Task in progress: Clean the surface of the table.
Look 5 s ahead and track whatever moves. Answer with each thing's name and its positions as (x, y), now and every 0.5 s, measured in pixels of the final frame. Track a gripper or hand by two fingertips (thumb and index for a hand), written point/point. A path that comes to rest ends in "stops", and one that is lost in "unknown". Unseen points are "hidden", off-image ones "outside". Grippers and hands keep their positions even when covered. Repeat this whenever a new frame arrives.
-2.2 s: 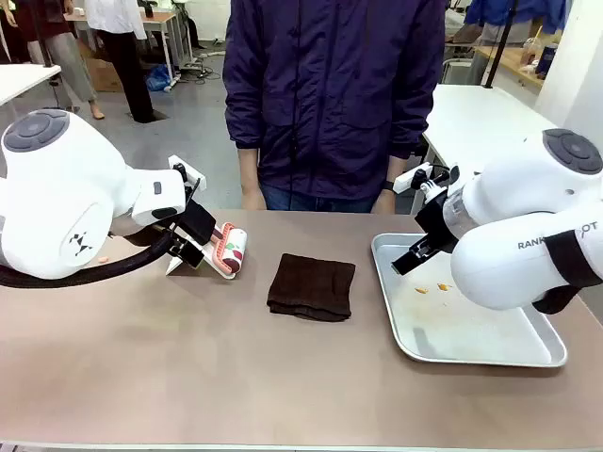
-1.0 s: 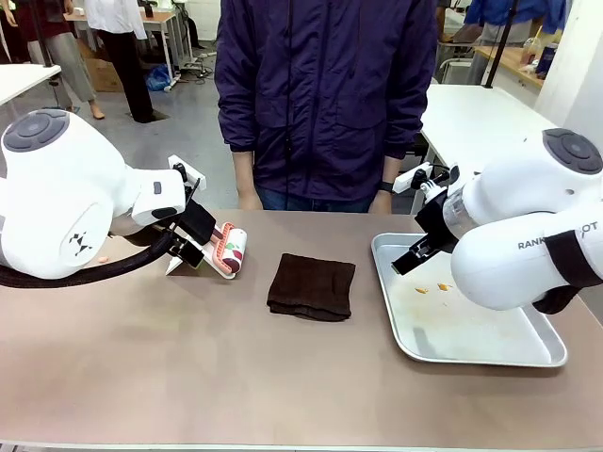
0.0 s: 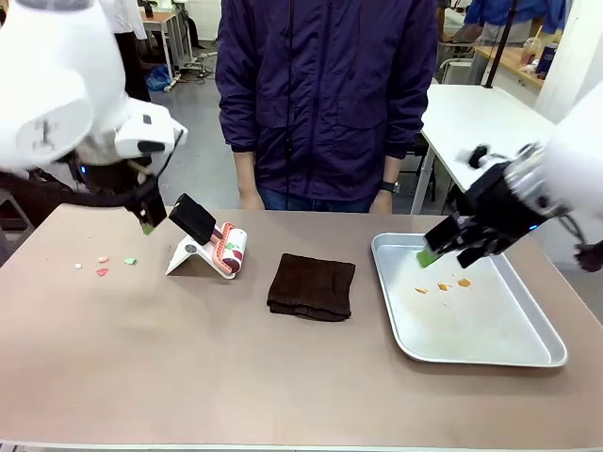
robot's left gripper: (150, 233)/(110, 206) (151, 226)/(107, 201) (151, 229)/(108, 204) (156, 232)/(114, 207) (152, 246)/(123, 250) (105, 297)/(63, 328) (105, 297)/(63, 328) (105, 297)/(63, 328) (98, 339)/(52, 379) (112, 259)/(71, 285) (107, 268)/(67, 294)
robot's right gripper: (457, 265)/(419, 263) (486, 250)/(449, 237) (478, 255)/(440, 245) (478, 255)/(440, 245) (487, 256)/(460, 222) (557, 251)/(554, 197) (566, 255)/(561, 202) stops

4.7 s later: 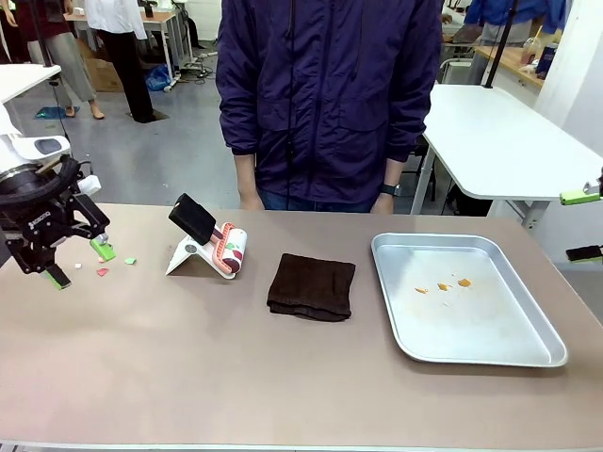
robot's left gripper: (110, 260)/(70, 285) (107, 268)/(67, 293) (107, 267)/(67, 293) (107, 267)/(67, 293) (92, 221)/(69, 261) outside/(18, 213) outside outside (39, 133)/(51, 186) (162, 170)/(139, 199) (178, 196)/(148, 219)
robot's right gripper: (566, 255)/(561, 201) (566, 255)/(561, 201) (567, 255)/(561, 201) (567, 255)/(561, 201) (588, 233)/(597, 169) outside outside outside (569, 186)/(584, 118) (440, 238)/(414, 197) (422, 240)/(387, 208)

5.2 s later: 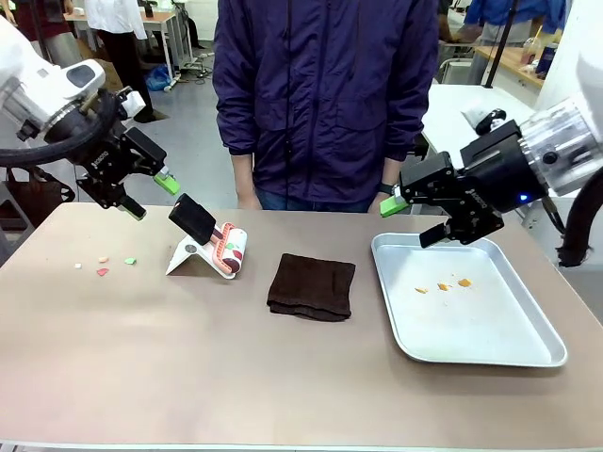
pink lint roller with black handle: (211, 235) (211, 235) (211, 235) (211, 235) (211, 235) (211, 235) (212, 235) (215, 232) (212, 222) (185, 207) (84, 206)
dark brown cloth: (312, 287) (312, 287) (312, 287) (312, 287) (312, 287) (312, 287) (312, 287) (313, 288) (314, 280) (327, 241) (420, 251)
robot's left gripper: (177, 194)/(147, 216) (194, 193)/(163, 211) (203, 200)/(172, 217) (205, 206)/(174, 223) (205, 212)/(175, 229) (205, 212)/(174, 229) (199, 220)/(189, 226) (203, 215)/(196, 220) (203, 208)/(196, 213) (168, 192)/(163, 199) (54, 181)/(54, 191)
robot's right gripper: (420, 242)/(384, 211) (377, 259)/(335, 239) (345, 274)/(301, 260) (346, 286)/(304, 275) (351, 282)/(310, 273) (352, 290)/(312, 282) (335, 291)/(328, 290) (335, 289)/(326, 287) (329, 282)/(325, 280) (332, 224)/(329, 220) (423, 233)/(422, 228)

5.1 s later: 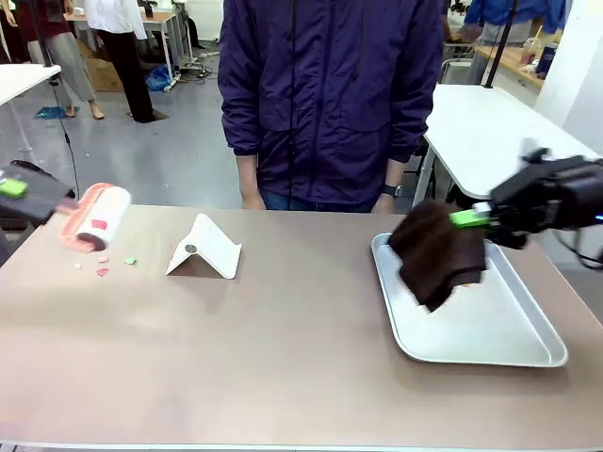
pink lint roller with black handle: (64, 206) (14, 224) (3, 230) (2, 228) (2, 228) (2, 228) (2, 230) (17, 235) (41, 242) (46, 247) (51, 247)
dark brown cloth: (438, 253) (539, 238) (558, 234) stops
hand on the left: (264, 220)/(257, 233) (264, 221)/(257, 233) (264, 221)/(257, 234) (264, 221)/(257, 233) (258, 178)/(257, 192) (206, 179)/(181, 192) (173, 194)/(130, 206) (172, 196)/(130, 208) (171, 199)/(130, 212) (174, 199)/(138, 213) (190, 197)/(162, 212)
hand on the right: (371, 225)/(376, 237) (372, 226)/(377, 238) (372, 226)/(377, 238) (371, 225)/(376, 237) (371, 224)/(375, 237) (371, 223)/(376, 235) (370, 222)/(375, 234) (369, 223)/(374, 235) (368, 223)/(373, 235) (363, 224)/(367, 236) (353, 224)/(358, 236)
robot's left gripper: (29, 191)/(29, 200) outside outside outside outside outside outside outside (7, 236)/(8, 244) (11, 240)/(11, 248) (23, 241)/(21, 249)
robot's right gripper: (449, 229)/(450, 224) (564, 213)/(568, 208) (573, 211)/(578, 206) stops

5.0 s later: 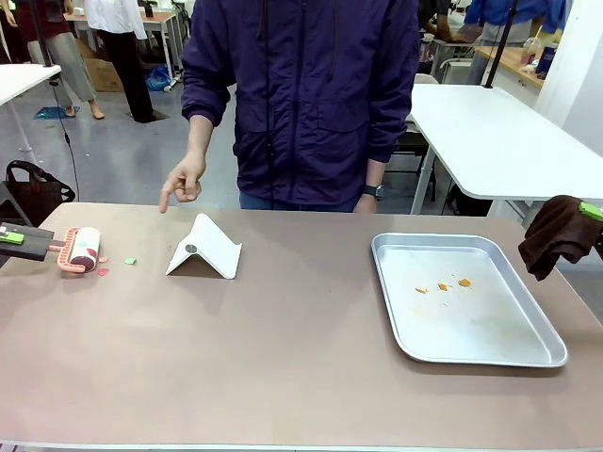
pink lint roller with black handle: (51, 247) (70, 245) (90, 243) (109, 241) (40, 211) hidden (0, 241) (0, 251) (7, 271) (32, 279) (51, 277)
peach paper scrap: (103, 259) (119, 252) (135, 246) (152, 239) (79, 207) hidden hidden (2, 253) (38, 276) hidden hidden
hand on the left: (190, 197)/(162, 212) (204, 210)/(183, 224) (218, 224)/(204, 237) (232, 237)/(224, 250) (238, 220)/(232, 233) (236, 215)/(229, 228) (233, 219)/(226, 232) (231, 223)/(224, 236) (235, 220)/(229, 233) (239, 218)/(231, 231) (243, 217)/(235, 230)
hand on the right: (353, 224)/(358, 236) (357, 227)/(361, 239) (361, 230)/(365, 241) (365, 233)/(368, 244) (361, 217)/(366, 229) (358, 213)/(363, 225) (355, 216)/(360, 228) (354, 217)/(359, 229) (358, 211)/(363, 222) (359, 213)/(364, 225) (360, 217)/(365, 229)
robot's left gripper: (23, 241)/(21, 249) (49, 241)/(47, 248) (79, 241)/(77, 248) (86, 243)/(84, 250) (7, 213)/(10, 222) outside outside outside outside outside (24, 282)/(21, 288)

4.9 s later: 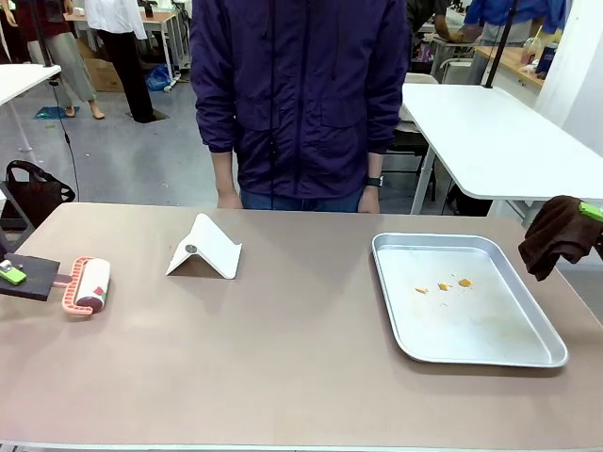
pink lint roller with black handle: (55, 282) (36, 261) (18, 240) (3, 247) (2, 261) (1, 276) stops
dark brown cloth: (560, 235) (560, 235) (560, 235) (560, 235) (560, 235) (560, 235) (560, 235) (559, 236) (541, 238) (505, 246) (484, 257)
hand on the left: (241, 217)/(233, 230) (251, 218)/(243, 231) (260, 219)/(253, 231) stops
hand on the right: (359, 217)/(364, 229) (365, 219)/(369, 231) (370, 221)/(375, 233) (373, 222)/(378, 234) (374, 223)/(379, 235) stops
robot's left gripper: (18, 282)/(16, 289) (47, 278)/(45, 284) outside outside outside stops
robot's right gripper: (574, 214)/(579, 209) (574, 214)/(579, 209) (574, 214)/(579, 209) (574, 214)/(579, 209) (574, 214)/(579, 209) (574, 214)/(579, 209) (574, 214)/(579, 209) (574, 214)/(579, 209) (559, 219)/(563, 214) (497, 232)/(497, 230) (489, 245)/(487, 244)

